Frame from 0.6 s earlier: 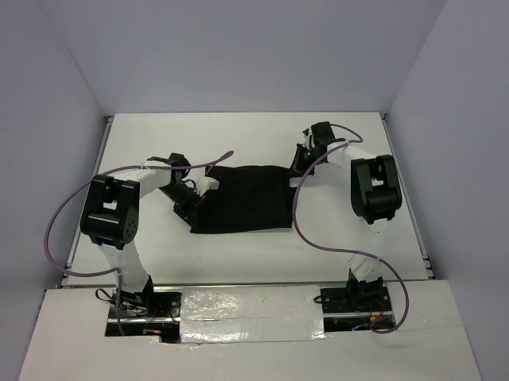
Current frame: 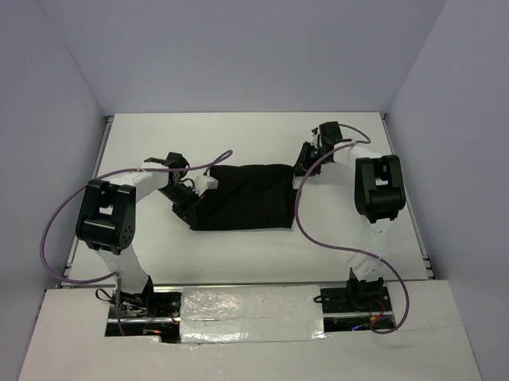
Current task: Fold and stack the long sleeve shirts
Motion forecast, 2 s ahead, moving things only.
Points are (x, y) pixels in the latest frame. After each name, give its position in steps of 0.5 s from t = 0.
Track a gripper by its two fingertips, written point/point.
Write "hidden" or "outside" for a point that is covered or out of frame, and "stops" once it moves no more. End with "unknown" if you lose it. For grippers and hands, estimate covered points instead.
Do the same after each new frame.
robot's left gripper: (196, 226)/(196, 227) (197, 195)/(207, 204) (216, 178)/(220, 181) (213, 181)/(219, 183) (154, 144)/(175, 147)
robot's right gripper: (291, 172)/(296, 174) (288, 161)/(307, 168) (276, 196)/(276, 196) (280, 203)/(281, 203) (331, 162)/(352, 174)

